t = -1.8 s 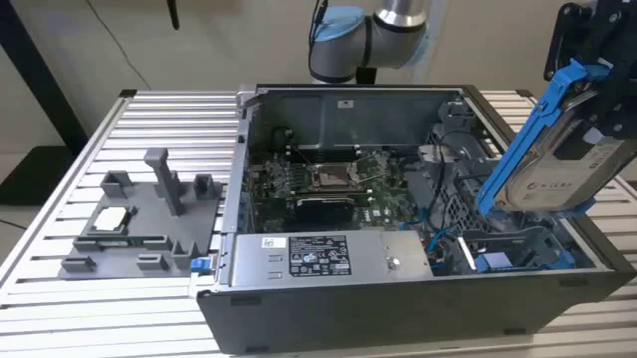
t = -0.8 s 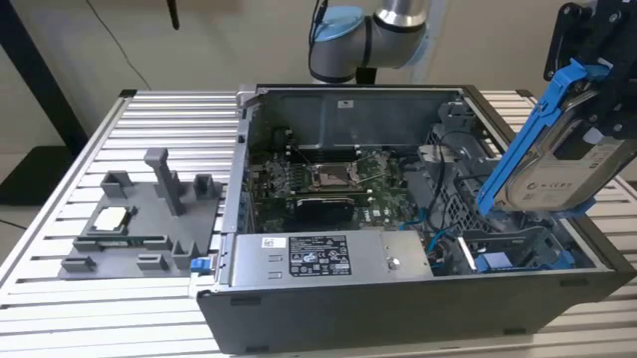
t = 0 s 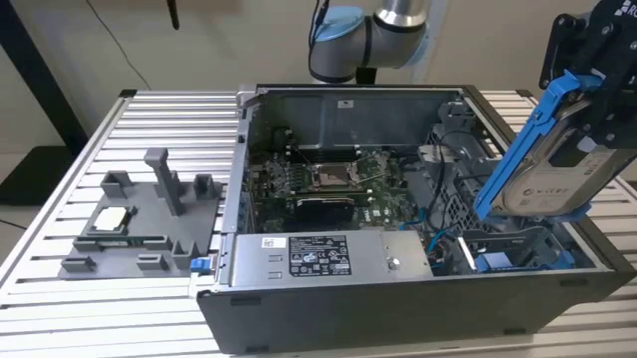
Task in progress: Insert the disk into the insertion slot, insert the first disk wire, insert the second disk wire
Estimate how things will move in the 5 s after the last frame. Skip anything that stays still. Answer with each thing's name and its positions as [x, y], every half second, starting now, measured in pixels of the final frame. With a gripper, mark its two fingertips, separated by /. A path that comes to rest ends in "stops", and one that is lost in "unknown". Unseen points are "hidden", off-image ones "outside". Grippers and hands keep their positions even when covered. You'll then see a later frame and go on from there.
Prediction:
hard disk in blue caddy: [566, 154] [562, 162] [558, 169] [554, 177] [550, 183] [545, 189] [542, 194] [538, 198] [535, 202] [531, 207] [527, 211]
gripper: [545, 146]/[560, 163] [541, 153]/[556, 170] [539, 160]/[554, 177] [537, 167]/[552, 183] [534, 173]/[548, 190] [535, 178]/[548, 195] [533, 183]/[546, 199] [529, 187]/[542, 203] [525, 190]/[538, 206] [521, 194]/[533, 211] [517, 199]/[528, 215]

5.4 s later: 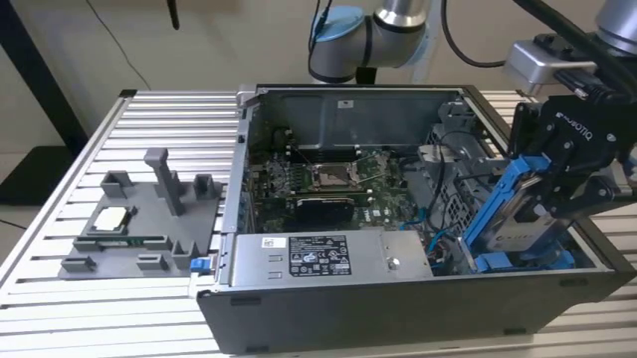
hard disk in blue caddy: [525, 215] [521, 219] [504, 252] [497, 266] stops
gripper: [513, 203]/[524, 219] [509, 207]/[520, 223] [507, 206]/[521, 225] [510, 198]/[525, 220] [512, 192]/[528, 214] [514, 186]/[529, 207] [509, 181]/[524, 201] [504, 175]/[518, 195] [501, 170]/[514, 190] [497, 167]/[510, 187] [494, 168]/[506, 187]

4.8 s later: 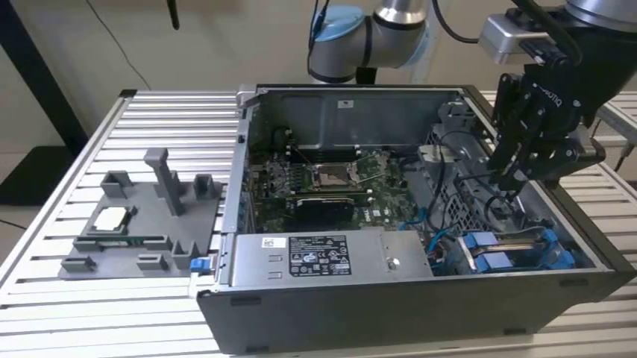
thin black disk wire: [478, 179] [478, 179] [478, 179] [479, 180] [480, 182] [482, 184] [485, 187] [486, 189] [489, 192] [493, 195] [496, 196]
gripper: [495, 168]/[507, 187] [493, 166]/[505, 186] [495, 171]/[500, 180] [496, 174]/[499, 180] [498, 176]/[502, 182] [502, 182]/[506, 188] [507, 190]/[511, 196] [509, 196]/[513, 202] [513, 201]/[517, 208] [519, 207]/[523, 213] [523, 213]/[527, 219]

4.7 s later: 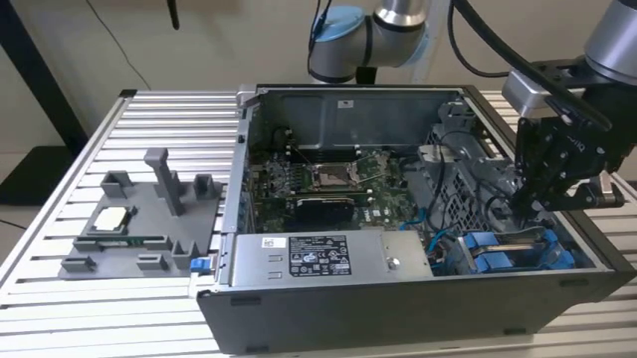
gripper: [521, 209]/[525, 215] [523, 215]/[528, 221] [524, 220]/[528, 226] [524, 224]/[528, 230] [525, 225]/[529, 231] [525, 225]/[529, 232] [524, 226]/[529, 232] [523, 228]/[528, 234] [520, 226]/[529, 239] [524, 218]/[535, 234] [532, 207]/[544, 223]

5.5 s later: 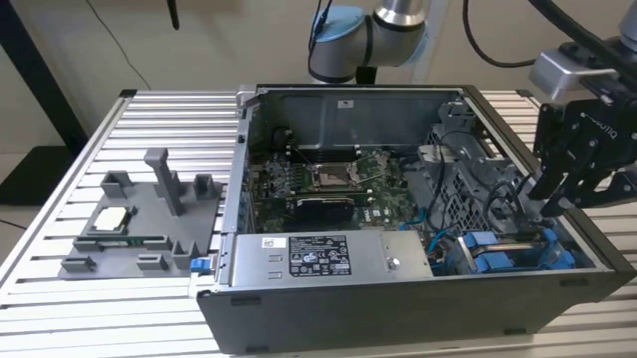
gripper: [538, 197]/[550, 213] [544, 194]/[557, 209] [549, 189]/[561, 204] [550, 185]/[562, 200] [549, 181]/[561, 195] [551, 178]/[562, 192] [552, 175]/[564, 189] [554, 172]/[566, 186] [549, 169]/[560, 183] [547, 172]/[557, 186] [545, 170]/[554, 183]

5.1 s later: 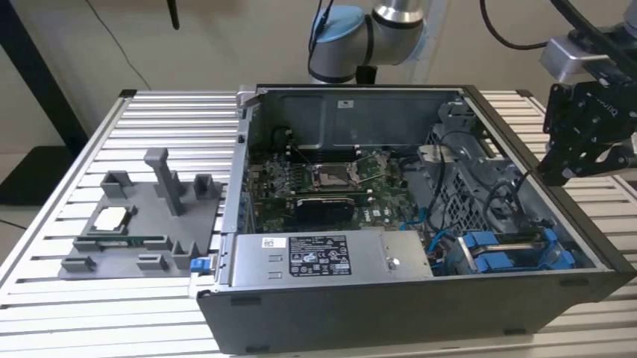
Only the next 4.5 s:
gripper: [546, 171]/[553, 182] [549, 175]/[553, 182] [550, 178]/[555, 185] [550, 178]/[555, 185] [549, 177]/[557, 189] [551, 177]/[558, 188] [552, 180]/[555, 186] [551, 182]/[555, 188] [553, 183]/[556, 187] [546, 182]/[548, 185]

